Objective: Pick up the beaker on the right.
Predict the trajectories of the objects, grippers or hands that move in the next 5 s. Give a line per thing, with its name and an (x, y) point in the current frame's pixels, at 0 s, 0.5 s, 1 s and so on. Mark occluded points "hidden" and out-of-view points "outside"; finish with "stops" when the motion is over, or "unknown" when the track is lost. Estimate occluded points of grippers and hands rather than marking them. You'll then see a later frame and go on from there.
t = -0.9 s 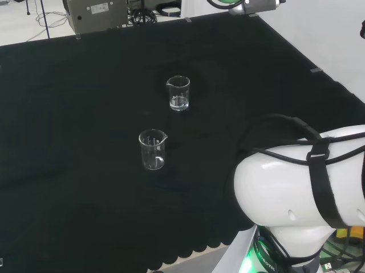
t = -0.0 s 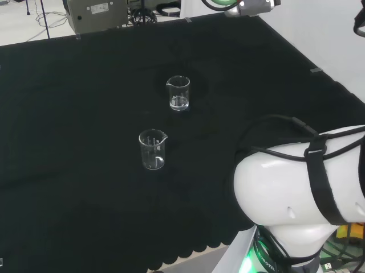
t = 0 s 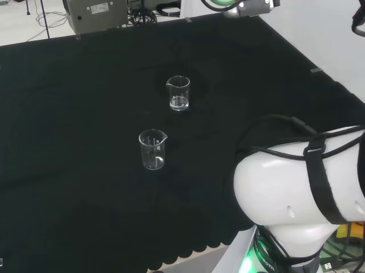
robot's hand: outside outside outside (192, 8) (190, 27) (196, 39) (187, 63) (176, 67) (175, 72) (177, 76) (174, 79)

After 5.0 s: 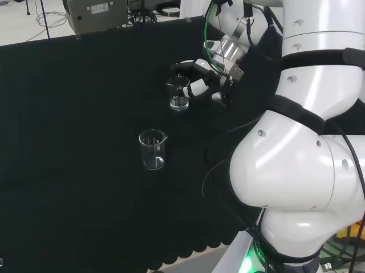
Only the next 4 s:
glass beaker with clear liquid: (179, 93) (179, 93) (179, 93) (179, 94) (179, 90) (180, 86) (180, 81) (188, 75) (194, 69)
robot's hand: (175, 78) (176, 86) (173, 86) (174, 90) (174, 90) (172, 92) (174, 76) (181, 63) (189, 66)

